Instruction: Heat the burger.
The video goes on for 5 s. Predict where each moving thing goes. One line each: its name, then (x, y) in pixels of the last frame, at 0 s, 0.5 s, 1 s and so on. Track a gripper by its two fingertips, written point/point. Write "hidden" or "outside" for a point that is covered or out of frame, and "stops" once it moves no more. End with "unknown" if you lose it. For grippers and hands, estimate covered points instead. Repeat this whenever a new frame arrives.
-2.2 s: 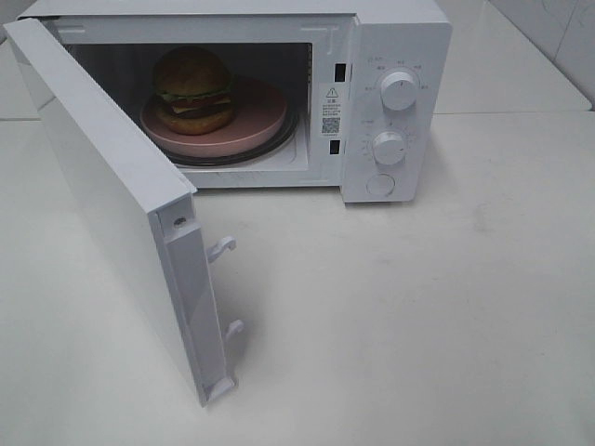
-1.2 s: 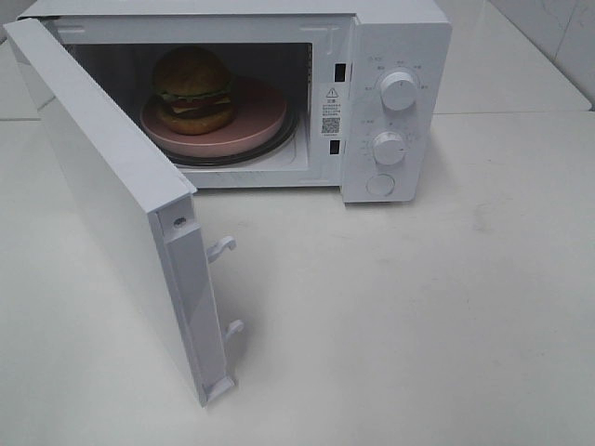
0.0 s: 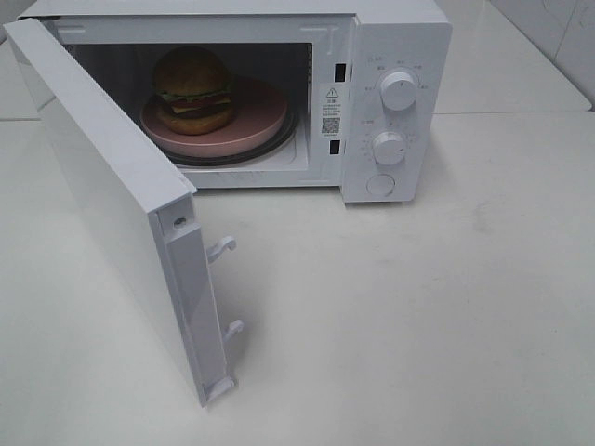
white microwave door: (117, 190) (117, 190) (117, 190) (117, 190) (117, 190) (117, 190) (117, 190) (146, 177) (176, 153) (193, 129) (196, 120)
left gripper: outside outside outside outside outside outside (45, 154)/(0, 149) (95, 148)/(3, 142) (162, 124)/(37, 124) (217, 93)/(91, 102) (265, 86)/(150, 92)

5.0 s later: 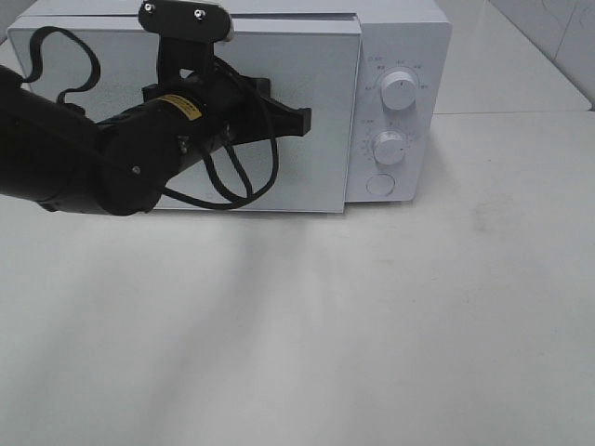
left gripper: (265, 86)/(150, 92) (289, 92)/(178, 91) (293, 90)/(183, 88) (284, 89)/(178, 79) (314, 170)/(235, 134) (232, 218)/(148, 192) (164, 238)/(73, 224) outside outside outside outside

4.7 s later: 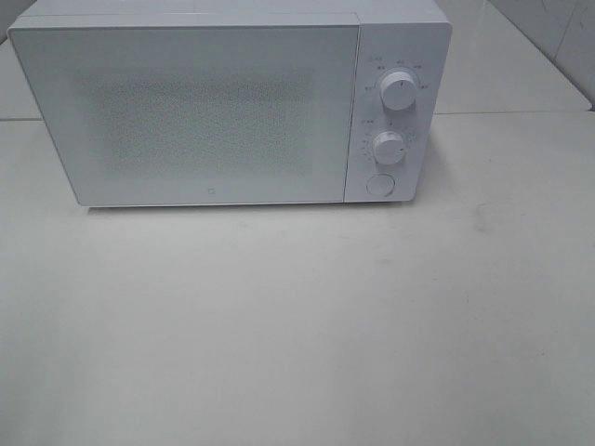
right gripper: outside outside outside outside outside outside outside outside (533, 117)/(593, 130) (466, 151)/(593, 167) (408, 165)/(576, 184)

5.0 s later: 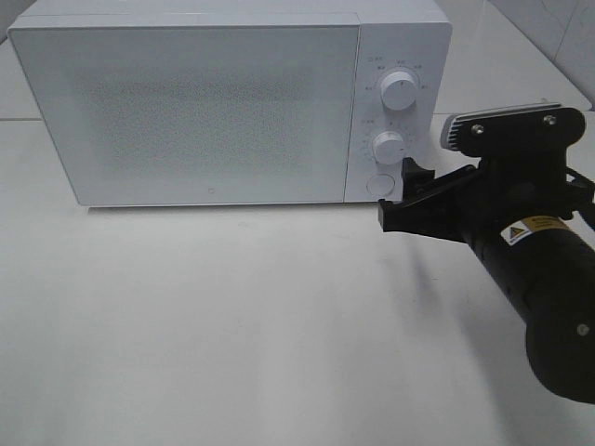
right gripper: (408, 165)/(576, 184) (391, 168)/(552, 190) (379, 151)/(527, 174) (359, 145)/(493, 165) (356, 142)/(472, 158) (353, 139)/(450, 150) (369, 142)/(414, 148) (373, 143)/(406, 148) (374, 139)/(404, 151) (380, 134)/(398, 161) (386, 132)/(391, 163)

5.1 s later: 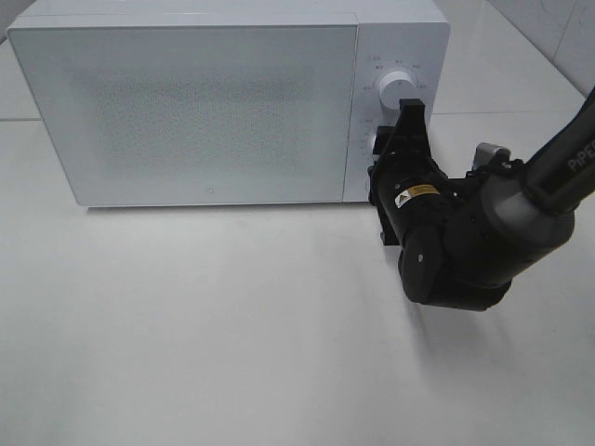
right gripper: (387, 132)/(390, 164) (389, 132)/(387, 164) (389, 132)/(387, 164) (390, 132)/(385, 164) (391, 132)/(384, 164) (388, 130)/(382, 171) (374, 139)/(384, 194) (358, 176)/(393, 216) (383, 234)/(401, 196) (458, 254)/(473, 207) (548, 237)/(560, 208)

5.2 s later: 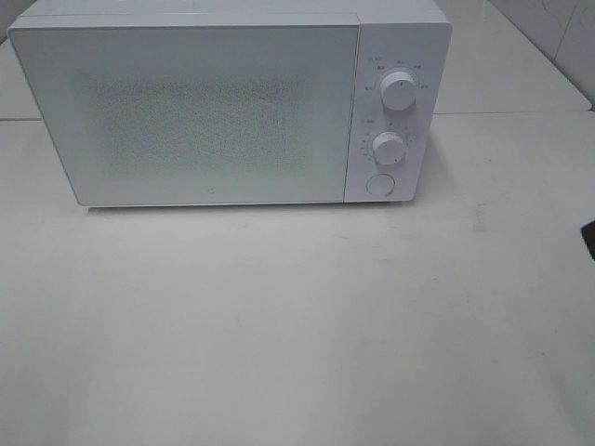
right gripper: (584, 230)/(593, 209) outside outside outside outside outside outside outside (516, 125)/(593, 138) (475, 154)/(593, 169) (439, 181)/(593, 199)

